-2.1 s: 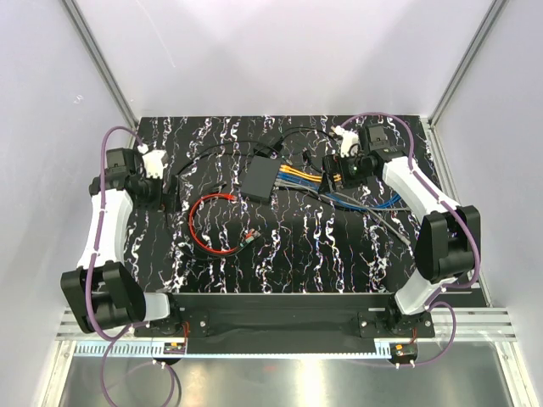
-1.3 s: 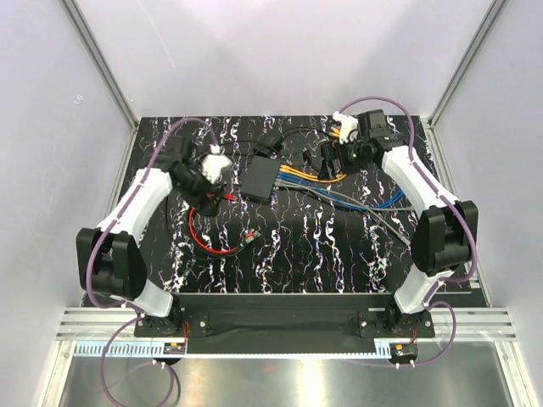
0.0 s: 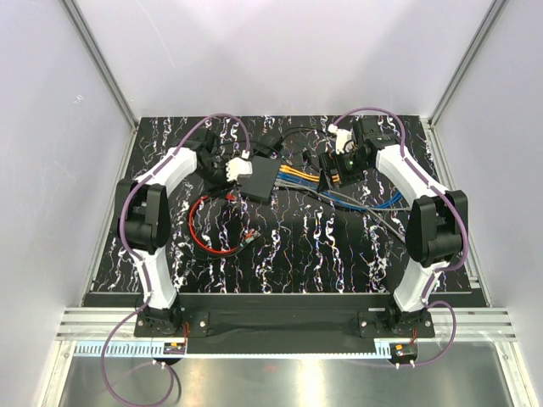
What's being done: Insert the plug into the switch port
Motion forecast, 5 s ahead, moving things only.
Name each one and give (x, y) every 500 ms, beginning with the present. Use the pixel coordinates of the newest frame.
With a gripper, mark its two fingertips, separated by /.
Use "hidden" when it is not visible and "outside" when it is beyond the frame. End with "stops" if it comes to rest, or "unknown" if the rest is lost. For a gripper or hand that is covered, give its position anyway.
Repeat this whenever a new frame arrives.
red ethernet cable: (217, 225) (217, 225) (220, 226) (210, 207) (216, 201) (241, 197) (266, 210) (292, 222) (308, 241) (291, 250) (287, 256)
left gripper: (216, 198)/(228, 192) (221, 201)/(229, 196) (226, 202)/(230, 198) (205, 173)/(209, 170) (197, 165)/(201, 162) (211, 167)/(215, 164) (232, 204)/(241, 196) (254, 242)/(267, 229) (252, 232)/(270, 218) (274, 219)/(281, 203) (278, 219)/(283, 207)
right gripper: (319, 192)/(322, 157) (320, 193)/(322, 159) (321, 191)/(325, 157) (318, 187)/(325, 152) (310, 175)/(325, 141) (289, 181)/(306, 150) (295, 186)/(308, 166) (301, 191)/(309, 183) (312, 212)/(318, 203) (296, 220)/(300, 212) (289, 225)/(294, 217)

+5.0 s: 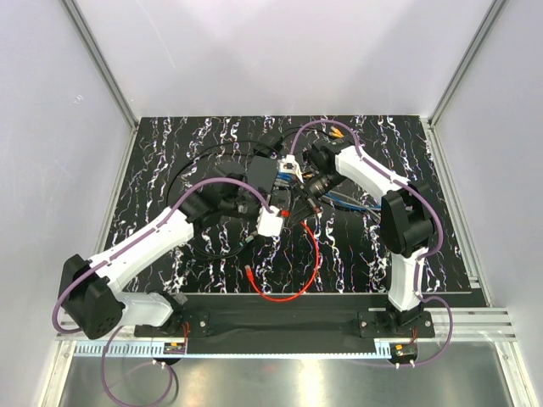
red ethernet cable: (287, 257) (287, 257) (305, 250) (311, 246) (311, 244) (311, 243) (307, 238) (300, 230) (293, 217) (287, 210) (284, 208)
left gripper: (278, 219)/(283, 208) (278, 216)/(282, 210) (278, 213)/(280, 207) (279, 211)/(281, 206) (281, 211)/(282, 206) (281, 210)/(283, 205) (274, 199)/(277, 193) (264, 180)/(268, 174) (256, 170)/(259, 164) stops
right gripper: (288, 226)/(294, 217) (288, 226)/(293, 217) (306, 205)/(314, 195) (303, 203)/(311, 194) (296, 209)/(300, 200) (294, 211)/(296, 203) (299, 211)/(301, 205) (307, 213)/(308, 207) (302, 202)/(303, 196) (296, 195)/(296, 190) (291, 193)/(291, 188)

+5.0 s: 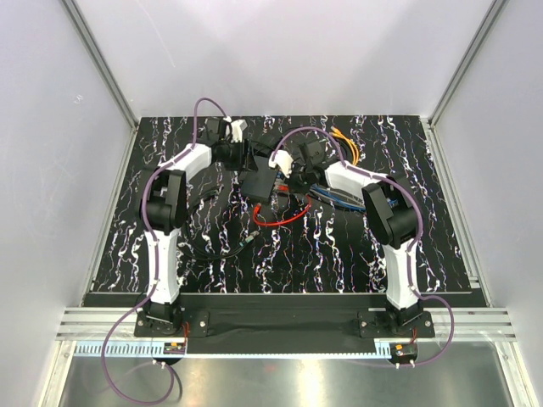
red ethernet cable: (283, 208) (280, 207) (279, 205) (277, 204) (277, 203) (277, 204) (277, 205) (276, 205) (274, 204) stops

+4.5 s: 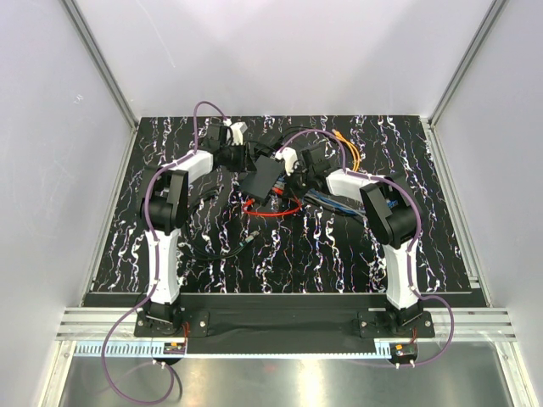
red ethernet cable: (273, 203) (272, 203) (270, 202) (268, 200) (269, 201) (271, 205) (271, 208) (283, 204) (298, 198) (300, 198) (303, 208)
pair of yellow cables: (328, 165) (328, 165) (328, 165) (328, 165) (329, 166) (330, 172) (331, 176) (327, 164) (322, 148) stops
pair of blue cables: (344, 198) (344, 198) (344, 199) (344, 200) (343, 201) (342, 206) (342, 209) (345, 197) (348, 181) stops
pair of grey cables: (347, 209) (347, 209) (347, 210) (346, 211) (346, 212) (344, 217) (342, 222) (347, 210) (354, 193) stops
left gripper: (252, 173)/(256, 168) (251, 173)/(256, 168) (251, 174)/(255, 169) (251, 173)/(255, 168) (251, 174)/(256, 169) (253, 175)/(257, 170) (254, 176)/(258, 171) (254, 180)/(258, 175) (255, 184)/(259, 180) (223, 180)/(227, 177) (210, 180)/(214, 177)
right gripper: (284, 196)/(287, 190) (284, 196)/(286, 190) (283, 196)/(286, 190) (283, 195)/(286, 189) (283, 196)/(286, 190) (282, 199)/(285, 193) (282, 202)/(285, 196) (285, 195)/(287, 188) (289, 185)/(291, 177) (297, 192)/(303, 184) (310, 209)/(322, 211)

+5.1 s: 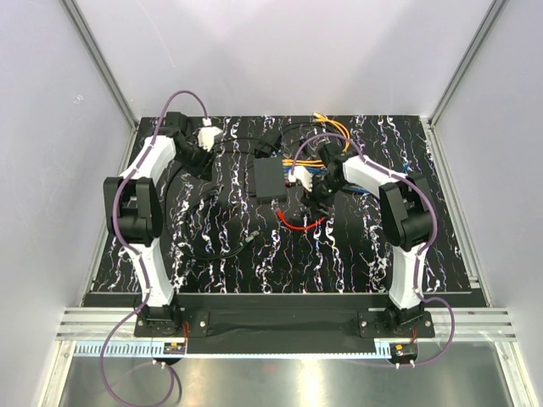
black ethernet cable: (214, 226) (214, 226) (216, 228) (216, 227) (216, 226) (216, 226) (214, 223) (212, 205) (248, 208) (271, 224) (264, 230)
left gripper: (208, 181)/(212, 179) (207, 189)/(214, 187) (204, 182)/(210, 180) (204, 186)/(212, 184) (206, 192)/(216, 190) (208, 193)/(216, 191) (206, 183)/(211, 181) (197, 157)/(203, 154) (234, 152)/(236, 149) (267, 157)/(269, 152) (270, 158)/(271, 153)
right gripper: (310, 210)/(323, 213) (306, 198)/(309, 188) (302, 188)/(305, 169) (300, 186)/(304, 166) (300, 187)/(304, 166) (301, 187)/(304, 167) (300, 188)/(304, 167) (297, 180)/(301, 147) (291, 150)/(299, 131) (280, 147)/(280, 130) (271, 165)/(273, 147)

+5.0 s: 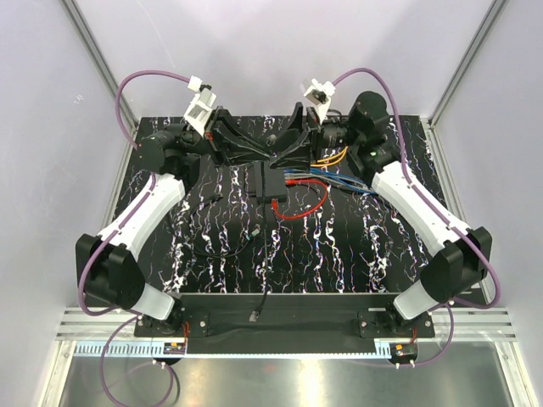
black ethernet cable: (264, 231) (266, 234) (272, 218) (278, 203) (283, 193) (281, 189) (281, 186) (284, 194) (288, 202) stops
left gripper: (270, 159)/(271, 153) (269, 157)/(271, 152) (271, 163)/(272, 157) (273, 169)/(274, 163) (275, 176)/(276, 169) (273, 179)/(274, 173) (272, 183)/(273, 178) (275, 196)/(276, 191) (278, 208)/(280, 203) stops
right gripper: (271, 166)/(272, 148) (261, 168)/(265, 161) (264, 175)/(267, 168) (267, 183)/(270, 175) (270, 190)/(271, 181) (265, 193)/(267, 182) (274, 190)/(275, 178) (277, 199)/(278, 189) (280, 209)/(282, 200) (280, 212)/(281, 203) (279, 212)/(280, 204)

